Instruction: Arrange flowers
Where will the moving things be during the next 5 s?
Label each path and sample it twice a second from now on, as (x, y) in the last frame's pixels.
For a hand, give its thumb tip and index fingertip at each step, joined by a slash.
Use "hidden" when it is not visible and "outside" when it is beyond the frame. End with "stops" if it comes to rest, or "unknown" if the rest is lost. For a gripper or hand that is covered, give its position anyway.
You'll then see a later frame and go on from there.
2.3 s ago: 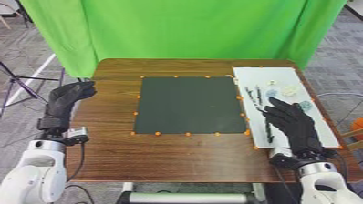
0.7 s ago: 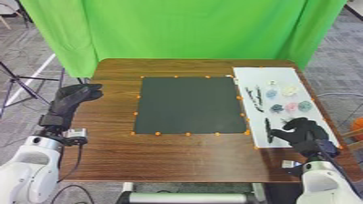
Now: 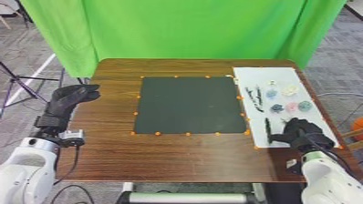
narrow green leafy stem: (268, 130) (268, 130) (265, 132) (261, 133) (267, 121) (237, 108) (194, 97) (169, 96) (155, 112) (157, 117) (158, 119)
left robot hand: (99, 94)/(99, 86) (98, 95)/(97, 87) (96, 97)/(95, 89) (96, 99)/(95, 90) (96, 99)/(96, 90) (62, 94)/(62, 87) (58, 89)/(58, 82) (73, 85)/(74, 78) (81, 84)/(82, 76) (87, 84)/(88, 77) (89, 83)/(89, 77)
right robot hand: (269, 137)/(285, 128) (265, 138)/(278, 128) (265, 142)/(272, 132) (261, 144)/(267, 136) (265, 133)/(270, 126) (236, 120)/(241, 113) (195, 109)/(200, 102) (173, 108)/(175, 101) (158, 123)/(160, 115) (159, 128)/(160, 120) (159, 128)/(159, 120)

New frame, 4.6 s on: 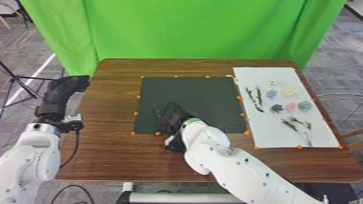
branched light green sprig: (298, 129) (298, 129) (298, 129) (298, 129) (298, 129) (298, 129) (298, 129) (299, 129) (301, 130) (303, 131) (281, 120)
orange ball: hidden hidden hidden hidden hidden (361, 116) (360, 108) (358, 101) hidden hidden hidden
left robot hand: (88, 84)/(89, 77) (89, 83)/(89, 76) (90, 83)/(90, 76) (90, 82)/(90, 75) (90, 82)/(90, 75) (90, 84)/(90, 77) (90, 88)/(90, 80) (90, 91)/(90, 84) (92, 95)/(92, 88) (93, 98)/(94, 92) (94, 98)/(95, 91)
right robot hand: (159, 129)/(161, 121) (159, 128)/(159, 120) (158, 128)/(158, 119) (157, 128)/(156, 117) (157, 127)/(156, 115) (177, 121)/(178, 110) (226, 110)/(235, 100) (269, 104)/(283, 96) (284, 119)/(295, 112) (299, 134)/(307, 127) (282, 126)/(288, 119)

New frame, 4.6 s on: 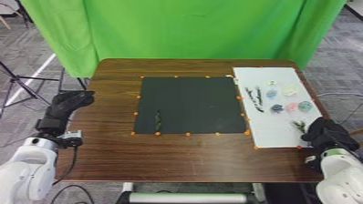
branched light green sprig: (303, 131) (276, 117) (249, 104) (221, 95) (191, 110) (189, 112) (191, 102) (188, 103) (183, 115) (186, 118) (186, 118)
orange ball: hidden hidden hidden (344, 105) (334, 114) hidden hidden hidden hidden hidden hidden
right robot hand: (302, 137)/(309, 130) (277, 124)/(282, 117) (252, 110)/(255, 103) (225, 102)/(227, 94) (194, 116)/(194, 108) (193, 115)/(192, 107) (196, 106)/(194, 97) (191, 108)/(189, 99) (184, 120)/(182, 110) (183, 120)/(181, 108) (187, 121)/(187, 108)

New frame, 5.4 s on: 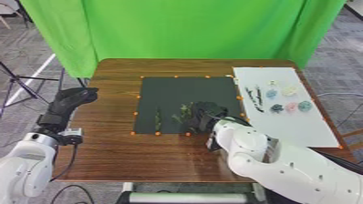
forked dark green stem: (255, 99) (255, 99) (255, 99) (255, 99) (255, 99) (255, 99) (255, 99) (254, 99) (256, 90) (250, 87) (239, 89)
orange ball: hidden hidden hidden hidden hidden hidden hidden (324, 118) (328, 122) (336, 120) (344, 117)
right robot hand: (188, 125)/(191, 113) (180, 126)/(182, 114) (208, 113)/(217, 101) (237, 99)/(251, 88) (250, 98)/(263, 86) (251, 102)/(260, 91) (251, 103)/(255, 95) (252, 103)/(255, 96) (256, 92)/(260, 86) (251, 89)/(256, 82) (240, 91)/(245, 84)
human hand: outside outside outside (358, 107)/(356, 112) (341, 103)/(339, 108) (315, 95)/(313, 101) (310, 95)/(307, 101) outside (331, 114)/(326, 118) (333, 110)/(328, 115) (335, 107)/(331, 112)

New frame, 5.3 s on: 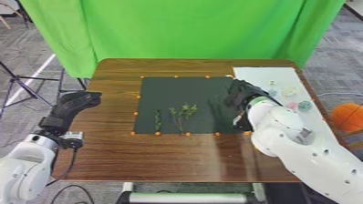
forked dark green stem: (222, 101) (214, 114) stops
orange ball: (347, 117) (361, 116) (361, 114) hidden hidden hidden hidden (361, 112) hidden hidden hidden
left robot hand: (100, 101)/(102, 93) (101, 101)/(102, 94) (103, 102)/(105, 95) (105, 103)/(106, 96) (105, 104)/(106, 97) (104, 104)/(106, 97) (104, 104)/(106, 97) (105, 104)/(107, 97) (107, 105)/(109, 98) stops
right robot hand: (225, 103)/(229, 96) (218, 118)/(220, 111) (216, 122)/(219, 114) (215, 122)/(218, 113) (214, 123)/(218, 111) (217, 118)/(222, 106) (228, 107)/(235, 96) (241, 104)/(249, 93) (257, 113)/(262, 99) (270, 120)/(274, 103) (273, 114)/(278, 99)

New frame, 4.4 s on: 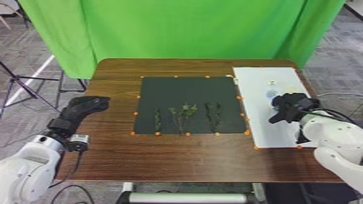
left robot hand: (108, 105)/(110, 99) (109, 105)/(111, 99) (109, 105)/(111, 99) (109, 105)/(111, 99) (94, 95)/(95, 88) (88, 93)/(89, 86) (86, 95)/(86, 87) (90, 94)/(90, 87) (95, 93)/(95, 86) (98, 94)/(99, 86) (101, 94)/(101, 87)
right robot hand: (269, 121)/(273, 104) (272, 115)/(277, 100) (274, 111)/(279, 99) (272, 116)/(276, 107) (269, 102)/(272, 95) (225, 96)/(226, 88) (170, 92)/(169, 84) (142, 102)/(139, 94) (138, 112)/(134, 104) (139, 114)/(136, 106) (141, 116)/(137, 107)

